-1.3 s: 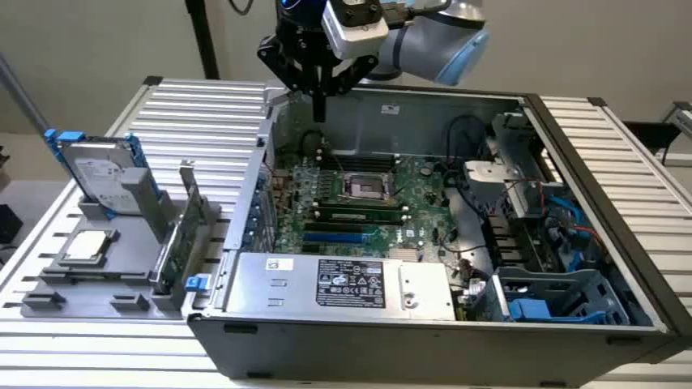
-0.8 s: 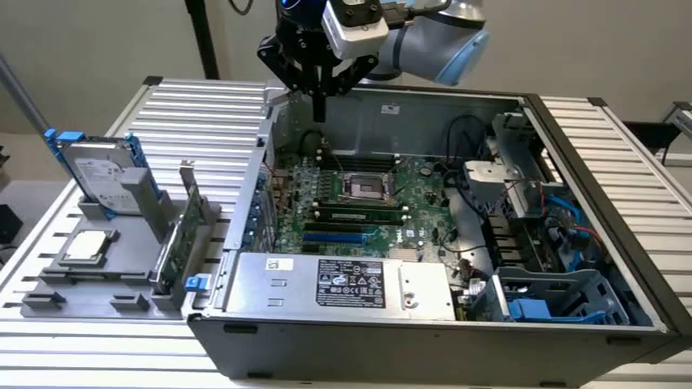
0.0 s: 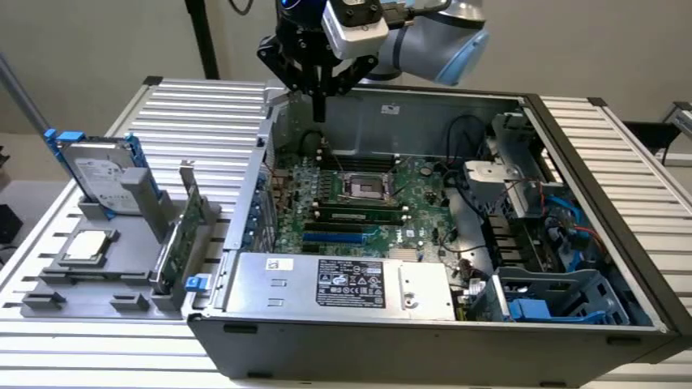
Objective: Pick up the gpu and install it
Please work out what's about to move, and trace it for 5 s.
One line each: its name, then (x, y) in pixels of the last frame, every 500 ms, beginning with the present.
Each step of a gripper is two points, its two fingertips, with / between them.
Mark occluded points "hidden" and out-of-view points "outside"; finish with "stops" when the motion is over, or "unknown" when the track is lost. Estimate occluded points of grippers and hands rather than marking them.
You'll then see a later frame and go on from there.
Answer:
gripper: (321, 119)/(320, 119) (310, 122)/(310, 122) (291, 124)/(291, 124) (272, 127)/(271, 127) (253, 130)/(252, 130) (234, 134)/(234, 134) (216, 139)/(215, 139) (197, 143)/(197, 143) (182, 147)/(182, 147) (173, 154)/(173, 154) (164, 162)/(164, 162)

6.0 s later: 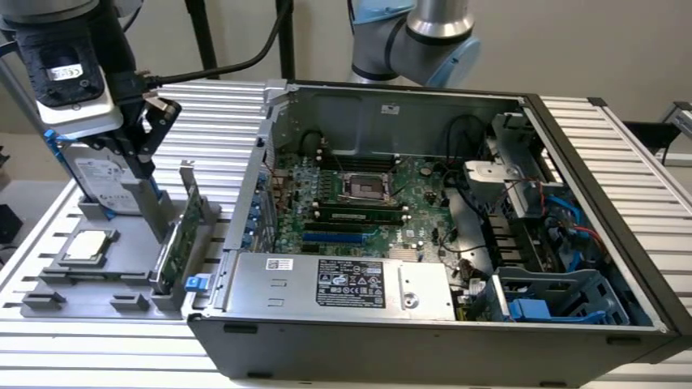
gripper: (148, 177)/(147, 176) (148, 177)/(147, 177) (148, 177)/(147, 177) (150, 177)/(145, 177) (159, 177)/(136, 176) (164, 177)/(130, 175) (166, 181)/(132, 180) (167, 187)/(134, 185) (169, 192)/(136, 191) (171, 198)/(139, 196) (173, 203)/(141, 201)

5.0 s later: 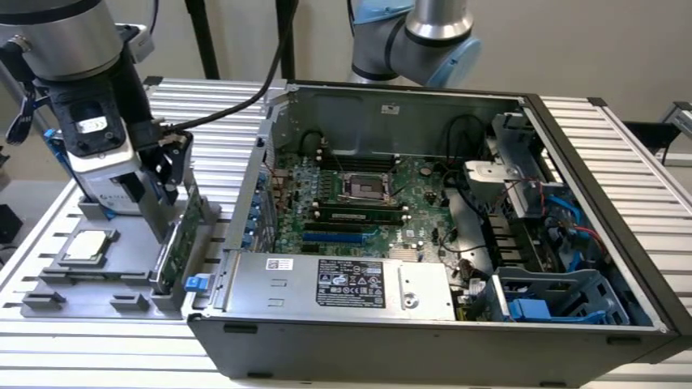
gripper: (173, 203)/(141, 201) (175, 208)/(144, 206) (178, 213)/(147, 211) (180, 217)/(149, 216) (181, 222)/(151, 220) (183, 227)/(154, 225) (185, 231)/(156, 229) (187, 235)/(158, 233) stops

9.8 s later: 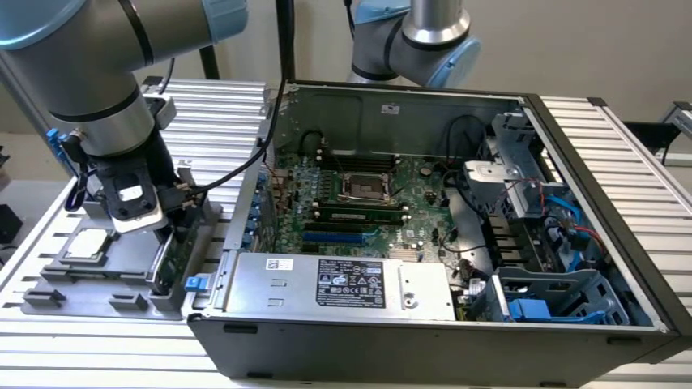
green graphics card: (176, 237) (176, 237) (176, 237) (176, 237) (175, 235) (174, 233) (173, 231) (172, 228) (169, 224) (166, 215) (163, 206)
gripper: (183, 241)/(170, 240) (182, 241)/(170, 240) (182, 241)/(170, 240) (182, 241)/(170, 240) (182, 240)/(170, 240) (181, 239)/(169, 239) (180, 237)/(168, 236) (178, 233)/(166, 233) (175, 228)/(163, 227) (172, 220)/(159, 220) (167, 209)/(153, 208)

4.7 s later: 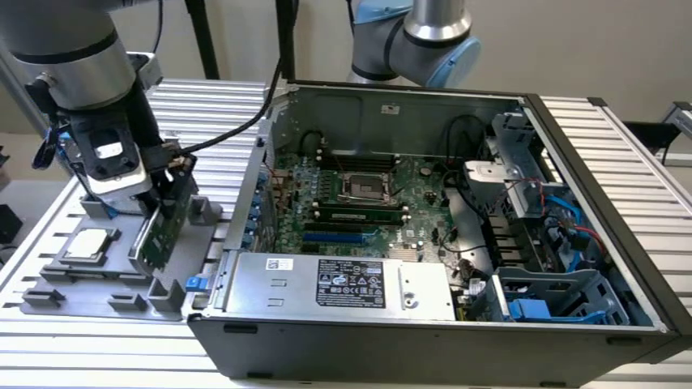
green graphics card: (164, 212) (161, 202) (159, 193) (156, 183) (156, 172) (166, 160) (182, 152) (201, 150) (222, 151) (244, 152) (265, 154)
gripper: (170, 216)/(157, 215) (165, 204)/(151, 203) (162, 192)/(147, 191) (163, 178)/(148, 177) (166, 163)/(151, 162) (177, 148)/(161, 147) (193, 134)/(176, 133) (214, 132)/(197, 131) (236, 131)/(219, 130) (258, 131)/(241, 130) (280, 132)/(263, 130)

